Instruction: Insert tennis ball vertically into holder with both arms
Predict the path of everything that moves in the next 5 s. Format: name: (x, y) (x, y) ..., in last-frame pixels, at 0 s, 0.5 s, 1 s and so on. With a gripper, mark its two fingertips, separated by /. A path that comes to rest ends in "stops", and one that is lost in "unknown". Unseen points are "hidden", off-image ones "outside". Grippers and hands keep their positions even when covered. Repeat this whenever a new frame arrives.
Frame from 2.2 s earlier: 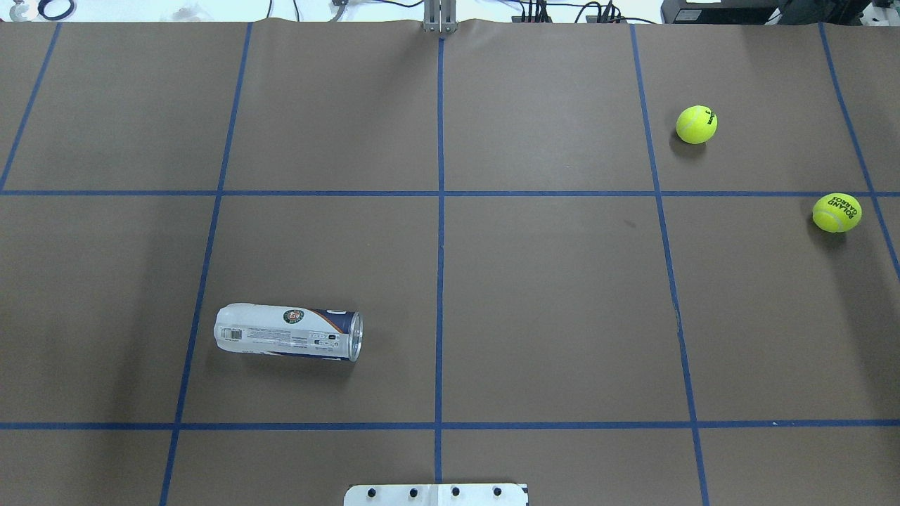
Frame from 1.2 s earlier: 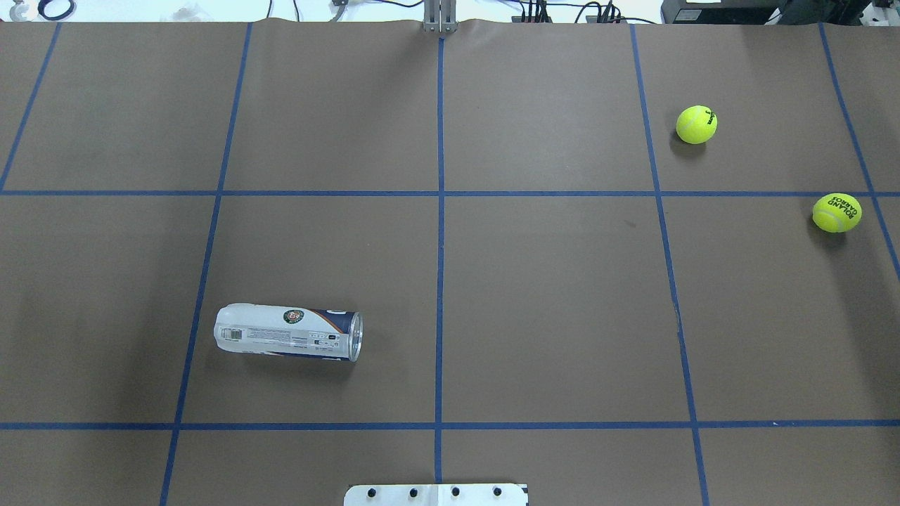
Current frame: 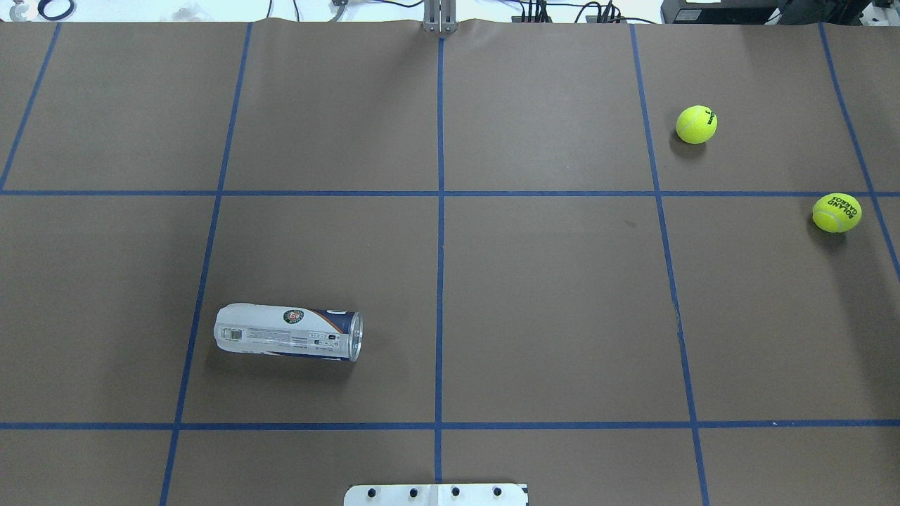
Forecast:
robot's left gripper: outside (129, 67)/(150, 111) (243, 105)/(253, 156) (299, 168)/(302, 221) (306, 193)/(302, 247) (313, 228)/(306, 284) (323, 274)/(315, 332) (331, 289)/(323, 347) (336, 299)/(330, 356) (348, 301)/(345, 356) (350, 303)/(347, 356)

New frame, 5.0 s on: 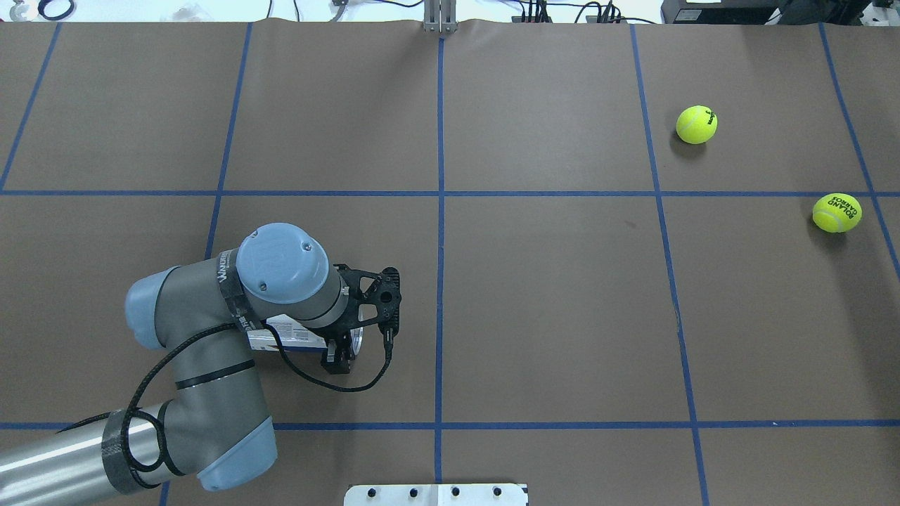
white tennis ball can: (290, 327) (290, 329) (290, 329) (290, 328) (299, 324) (336, 316) (388, 307) (456, 252) (456, 218) (436, 212) (429, 216)
robot's left gripper: (350, 303)/(347, 356) (350, 305)/(347, 358) (350, 307)/(347, 358) (350, 311)/(347, 356) (356, 309)/(353, 352) (392, 288)/(392, 335) (447, 260)/(461, 313) (484, 192)/(510, 245) (463, 152)/(493, 197) (435, 165)/(460, 205) (430, 171)/(455, 209)

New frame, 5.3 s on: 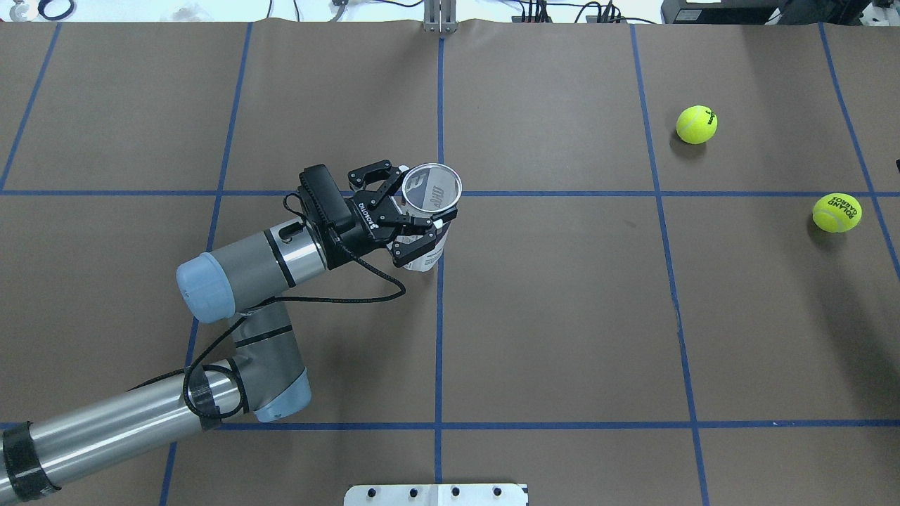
white tennis ball can: (426, 218) (427, 217) (429, 217) (429, 216) (430, 217) (436, 219) (443, 223) (441, 226) (439, 229) stops
yellow tennis ball with large logo: (837, 212) (837, 212) (837, 212) (837, 212) (831, 211) (818, 200) (804, 163) (785, 126) (728, 89) (694, 76) (618, 82)
robot's left gripper: (431, 170)/(456, 209) (433, 169)/(458, 208) (433, 169)/(459, 208) (433, 169)/(459, 208) (434, 169)/(459, 208) (438, 171)/(463, 211) (443, 176)/(467, 217) (443, 180)/(466, 221) (441, 183)/(464, 222) (440, 188)/(463, 227) (442, 192)/(464, 231)
robot's right gripper: (889, 169)/outside (849, 183)/(898, 179) (832, 203)/(879, 197) (818, 213)/(864, 208) (817, 216)/(851, 211) (803, 203)/(835, 197) (790, 167)/(822, 164) (768, 127)/(806, 126) (710, 83)/(751, 90) (652, 70)/(696, 83) (581, 65)/(627, 84)

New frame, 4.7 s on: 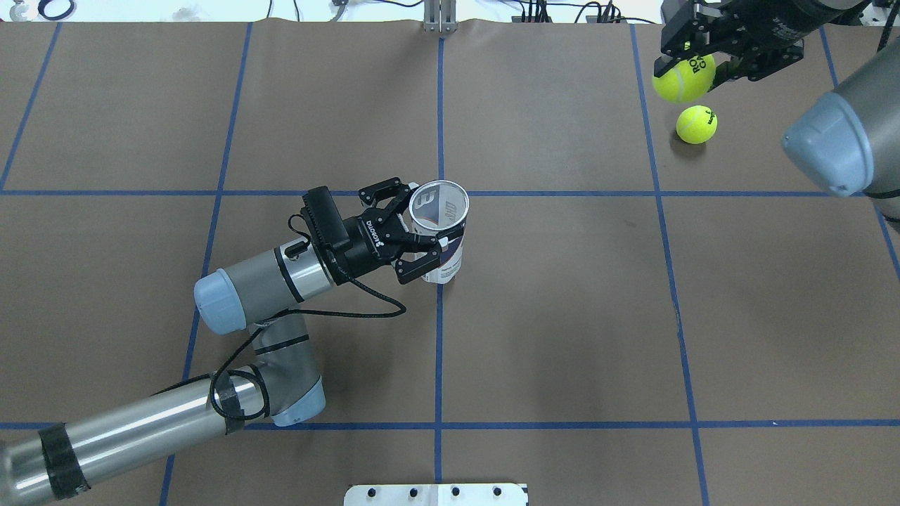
yellow tennis ball with large logo: (683, 74) (575, 87) (506, 129) (455, 166) (446, 180) (437, 194) (440, 208) (442, 212) (444, 225) (446, 243) (448, 263)
robot's right gripper: (626, 67)/(671, 83) (545, 77)/(593, 97) (472, 132)/(522, 150) (426, 156)/(475, 172) (412, 173)/(460, 188) (416, 185)/(464, 199) (416, 198)/(467, 211) (415, 202)/(477, 219) (415, 199)/(483, 216) (423, 197)/(492, 214) (468, 158)/(539, 172)

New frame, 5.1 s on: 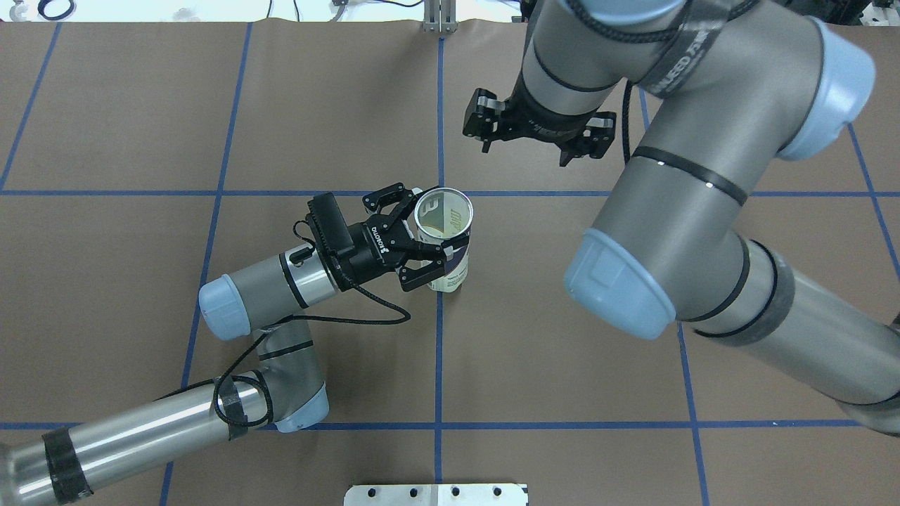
yellow tennis ball with small mark: hidden (696, 124) (696, 124) (696, 124) (696, 124) (696, 124) (694, 120) (684, 104) (654, 95) (583, 116) (530, 142)
robot's right gripper: (492, 144)/(563, 156) (625, 82)/(693, 81) (686, 49)/(742, 45) (705, 67)/(754, 61) (683, 97)/(729, 92) (681, 128)/(727, 121) (680, 133)/(718, 127) (665, 110)/(699, 105) (624, 99)/(661, 101) (550, 118)/(593, 128) (488, 157)/(536, 171)

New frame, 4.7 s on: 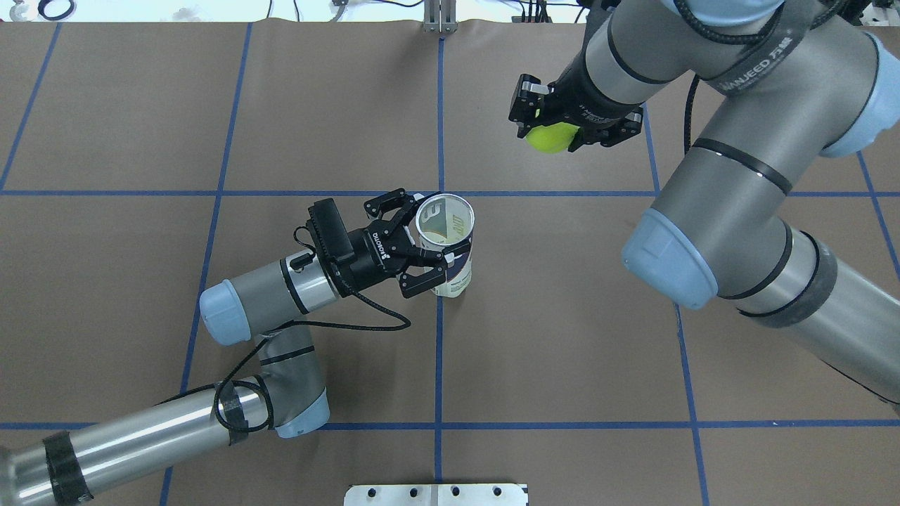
white tennis ball can: (446, 246) (447, 248) (448, 251) (449, 253) (449, 254) (449, 254) (450, 254) (451, 257) (456, 261) stops
yellow tennis ball with small mark: (550, 128) (517, 151) (485, 174) (453, 197) (450, 236) (450, 253) (451, 254) (451, 257) (454, 261) stops
robot's left gripper: (445, 198)/(469, 242) (447, 202)/(471, 246) (448, 203)/(471, 247) (448, 204)/(471, 248) (449, 205)/(472, 249) (449, 205)/(473, 249) (450, 204)/(473, 248) (447, 202)/(473, 253) (452, 196)/(479, 249) (458, 187)/(486, 242) (437, 154)/(466, 207)
robot's right gripper: (523, 132)/(568, 144) (470, 172)/(519, 186) (445, 195)/(495, 208) (426, 200)/(475, 212) (415, 201)/(478, 215) (411, 200)/(482, 216) (432, 175)/(504, 191) (464, 155)/(536, 169) (477, 142)/(550, 157) (542, 116)/(614, 124) (685, 77)/(753, 72)

